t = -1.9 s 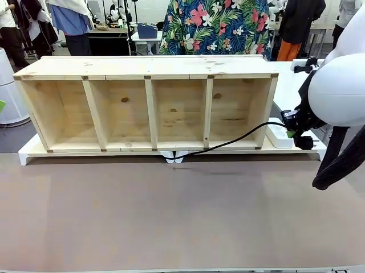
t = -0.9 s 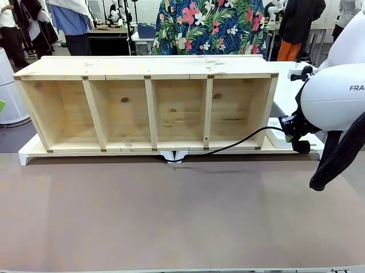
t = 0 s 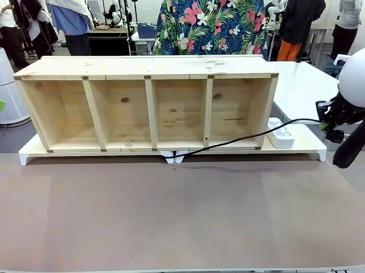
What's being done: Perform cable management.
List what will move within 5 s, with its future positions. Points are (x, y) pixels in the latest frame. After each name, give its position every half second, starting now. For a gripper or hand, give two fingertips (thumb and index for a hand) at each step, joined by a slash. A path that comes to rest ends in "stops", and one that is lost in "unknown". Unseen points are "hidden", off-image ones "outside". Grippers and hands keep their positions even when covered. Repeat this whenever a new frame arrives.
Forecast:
black power cable: (253, 136) (251, 122) (250, 123) (248, 125) (248, 126) (248, 126) (248, 126) (248, 126) (248, 126) (248, 127) (249, 130)
human hand: outside outside outside outside outside outside (290, 88)/(284, 96) (292, 86)/(288, 91) (292, 88)/(289, 93) (293, 89)/(290, 95) (298, 92)/(295, 98)
robot's right gripper: (327, 130)/(321, 129) (324, 106)/(319, 106) (317, 93)/(312, 93) (304, 90)/(300, 90) (299, 91)/(295, 91) (300, 92)/(295, 92) (300, 92)/(295, 92) (300, 92)/(295, 92) (300, 92)/(295, 92) (303, 92)/(292, 92) (312, 90)/(288, 89)

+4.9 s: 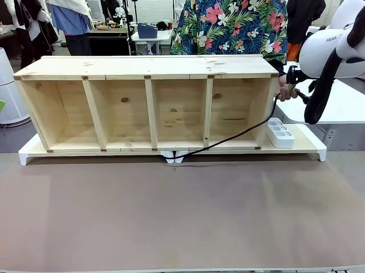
black power cable: (249, 130) (249, 130) (253, 141) (252, 144) (251, 146) (251, 150) (251, 154) (251, 156) (254, 167) (271, 183) (263, 201)
human hand: (297, 90)/(294, 97) (299, 97)/(298, 105) (301, 98)/(299, 104) (305, 95)/(302, 100) (308, 94)/(304, 98) (306, 98)/(307, 102) (305, 103)/(311, 107) (312, 112)/(321, 116) (300, 109)/(307, 111) (361, 120)/(364, 117) (316, 108)/(322, 109)

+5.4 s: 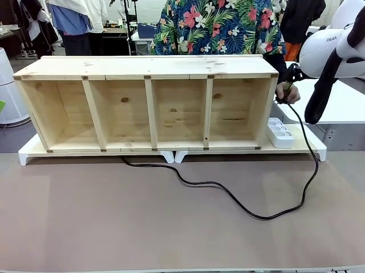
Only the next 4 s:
black power cable: (257, 216) (258, 214) (260, 208) (261, 206) stops
human hand: (281, 98)/(289, 102) (273, 116)/(279, 119) (270, 119)/(276, 122) (271, 119)/(277, 122) (272, 119)/(278, 122) (273, 119)/(279, 122) outside outside outside

